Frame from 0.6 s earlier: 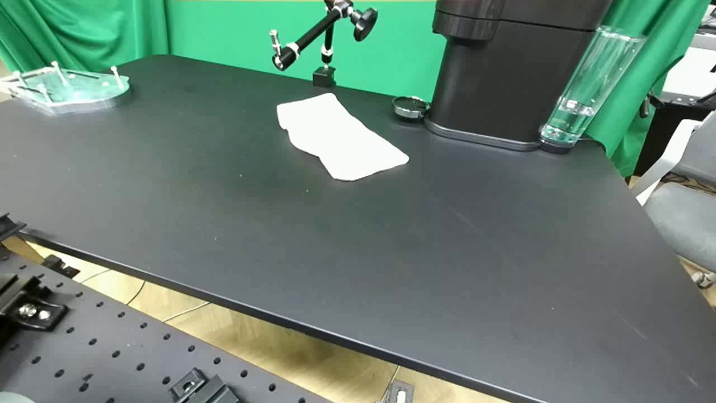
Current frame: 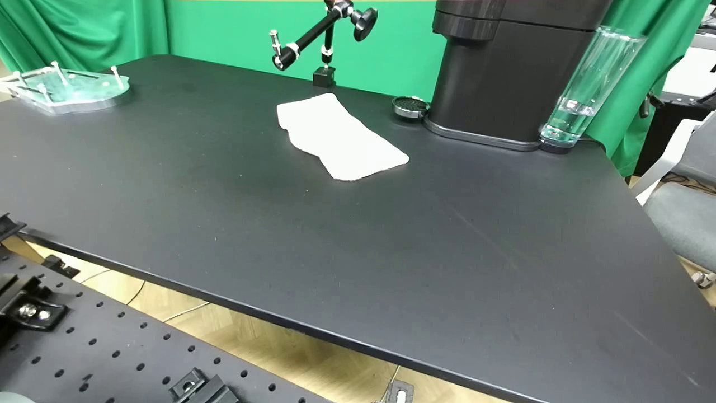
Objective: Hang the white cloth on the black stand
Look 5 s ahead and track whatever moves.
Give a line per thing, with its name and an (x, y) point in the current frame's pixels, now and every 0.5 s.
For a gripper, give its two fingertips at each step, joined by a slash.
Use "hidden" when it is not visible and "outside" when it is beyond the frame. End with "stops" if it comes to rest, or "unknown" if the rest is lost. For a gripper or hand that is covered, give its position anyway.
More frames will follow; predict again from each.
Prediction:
black two-finger gripper: outside outside outside outside outside (318, 56)/(385, 47) (315, 67)/(374, 60) (314, 78)/(366, 74) (320, 90)/(362, 89) (325, 102)/(358, 105) (329, 104)/(340, 106)

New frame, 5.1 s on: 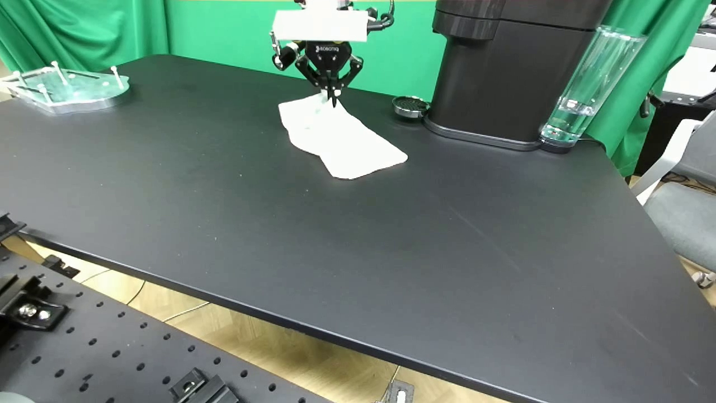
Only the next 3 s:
white cloth: (339, 135) (315, 107) (291, 78) (280, 67) stops
black two-finger gripper: (330, 104)/(335, 106) outside outside outside outside (262, 16)/(266, 18) (250, 28)/(257, 30)

